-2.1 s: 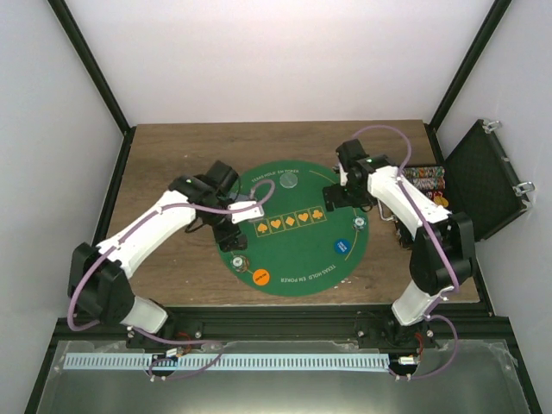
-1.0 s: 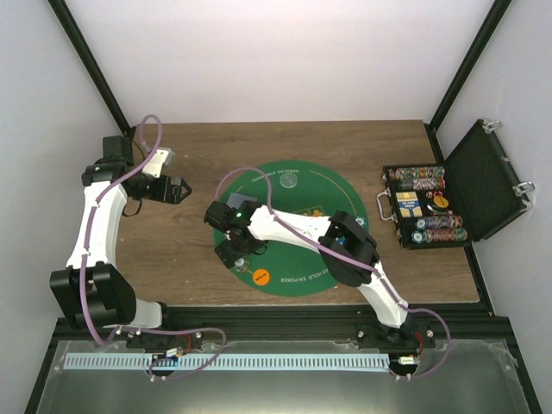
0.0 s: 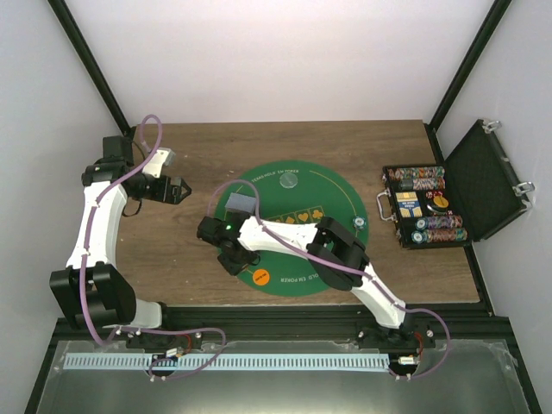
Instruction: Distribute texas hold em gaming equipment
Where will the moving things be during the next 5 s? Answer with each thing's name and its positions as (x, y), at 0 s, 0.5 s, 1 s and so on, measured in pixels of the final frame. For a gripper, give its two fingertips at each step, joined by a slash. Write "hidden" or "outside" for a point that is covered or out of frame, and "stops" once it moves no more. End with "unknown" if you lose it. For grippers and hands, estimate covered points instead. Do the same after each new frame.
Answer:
deck of blue-backed cards: (241, 204) (241, 204) (241, 204) (241, 204) (241, 204) (241, 204) (241, 204) (242, 200) (243, 188) (246, 186) (245, 184)
robot's left gripper: (166, 187)/(191, 191) (166, 187)/(190, 192) (166, 188)/(191, 193) (205, 187)/(216, 206) (236, 191)/(234, 215) (242, 191)/(237, 215) (242, 195)/(237, 216) (243, 201)/(240, 213) (241, 183)/(241, 197) stops
robot's right gripper: (236, 269)/(245, 261) (229, 272)/(248, 255) (215, 244)/(241, 224) (270, 202)/(298, 190) (282, 197)/(310, 186) (282, 200)/(309, 189) (281, 203)/(308, 193) (290, 193)/(318, 186) (294, 176)/(314, 182) (258, 174)/(266, 179) (251, 181)/(256, 186)

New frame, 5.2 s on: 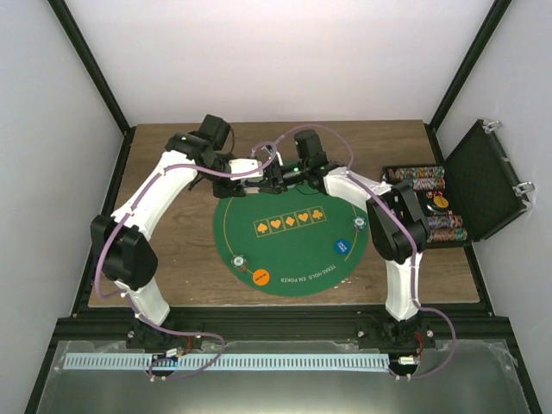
blue-backed playing card: hidden hidden hidden hidden hidden (248, 181) (249, 182) (250, 182) (250, 182) (254, 180) (262, 174)
robot's right gripper: (246, 184)/(250, 188) (246, 187)/(247, 188) (248, 188)/(249, 189) (248, 189)/(249, 190) (250, 184)/(253, 185) (253, 185)/(259, 186) (254, 183)/(260, 184) (255, 180)/(261, 180) (258, 179)/(259, 180) (262, 179)/(262, 179) (274, 168)/(274, 168)

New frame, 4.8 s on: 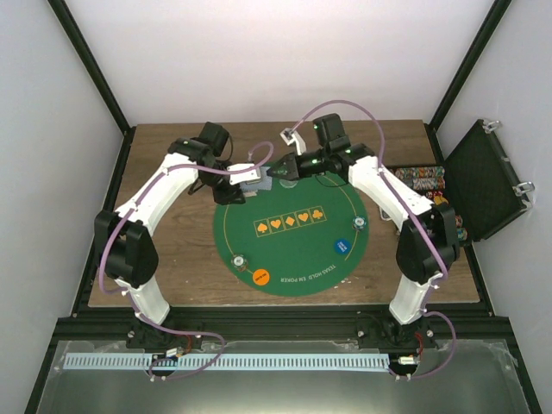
deck of blue-backed cards: (244, 185) (237, 184) (227, 185) (223, 188) stops
blue-backed playing card: (258, 179) (271, 166) (296, 156) (313, 170) (326, 208) (328, 233) (328, 240) (326, 242) (280, 267) (283, 279) (281, 281)
robot's left gripper: (240, 189)/(243, 202) (235, 187)/(239, 199) (223, 190)/(229, 201) (219, 193)/(225, 204) stops
robot's right gripper: (269, 173)/(269, 173) (284, 162)/(284, 162) (311, 154)/(311, 154) (325, 166)/(325, 166) (338, 205)/(338, 205) (339, 231)/(339, 231) (341, 237)/(341, 237) (338, 240)/(338, 240) (287, 260)/(287, 260) (287, 269)/(287, 269) (279, 268)/(279, 268)

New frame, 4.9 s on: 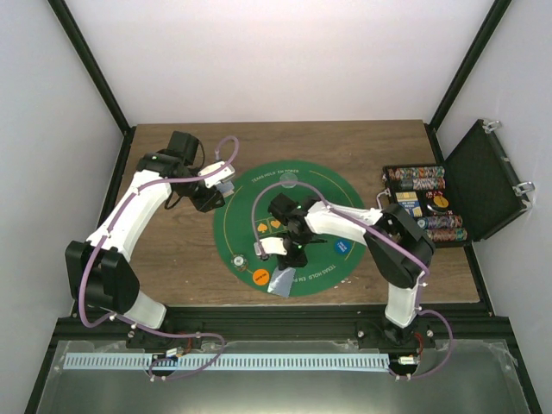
deck of blue-backed cards: (220, 188) (220, 188) (219, 189) (223, 192) (232, 198) (234, 197) (233, 196) (233, 195) (233, 195) (232, 195) (229, 193)
blue-backed playing card: hidden hidden hidden hidden hidden hidden hidden (236, 189) (238, 188) (240, 187) (248, 178)
robot's left gripper: (215, 193)/(223, 204) (215, 193)/(223, 204) (214, 194)/(222, 205) (214, 196)/(222, 207) (228, 201)/(234, 214) (230, 202)/(235, 215) (231, 200)/(236, 212) (229, 199)/(235, 210) (229, 199)/(234, 211) (228, 201)/(234, 213) (225, 197)/(231, 209)
robot's right gripper: (281, 269)/(281, 269) (278, 266)/(278, 266) (280, 269)/(277, 256) (275, 198)/(293, 170) (266, 176)/(273, 170) (240, 187)/(244, 186) (234, 190)/(240, 188) (241, 187)/(246, 185) (244, 184)/(246, 184) (247, 183)/(247, 183) (257, 173)/(257, 173)

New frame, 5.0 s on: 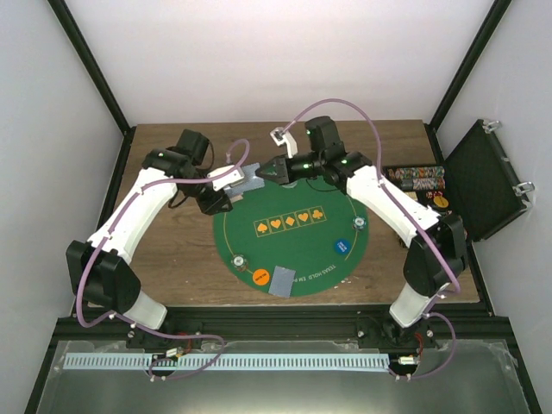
blue-backed playing card: (248, 178) (301, 194) (331, 258) (340, 267) stops
blue-backed playing card: hidden hidden hidden hidden hidden hidden hidden hidden (235, 184) (239, 183) (255, 172)
robot's right gripper: (258, 173)/(258, 173) (311, 191)/(311, 191) (340, 257)/(340, 257) (346, 259)/(361, 267) (324, 228)/(342, 232) (267, 178)/(273, 178) (239, 185)/(242, 184) (234, 185)/(238, 184) (241, 180)/(243, 179) (245, 179)/(245, 179) (264, 167)/(264, 167)

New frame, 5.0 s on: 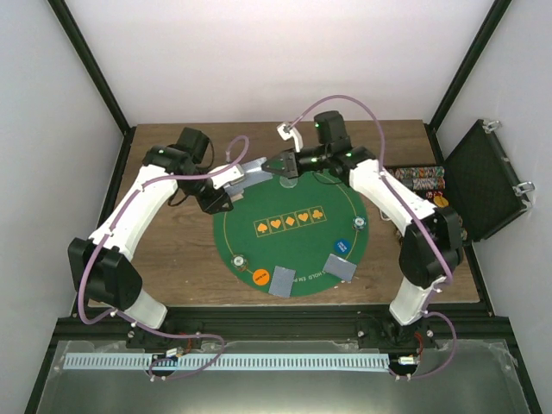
blue-backed playing card: (255, 172) (268, 242) (276, 272) (276, 277) (276, 278) (280, 283) stops
robot's left gripper: (225, 197)/(231, 208) (216, 193)/(223, 203) (215, 193)/(223, 203) (215, 193)/(222, 203) (215, 193)/(222, 203) (215, 193)/(222, 203) (215, 193)/(222, 203) (216, 195)/(223, 205) stops
robot's right gripper: (263, 167)/(263, 167) (276, 228)/(276, 228) (278, 265)/(278, 265) (275, 267)/(275, 267) (276, 268)/(276, 268) (279, 274)/(279, 274) (273, 266)/(272, 254) (268, 181)/(278, 171) (233, 181)/(239, 179) (227, 184)/(232, 182) (233, 181)/(236, 180)

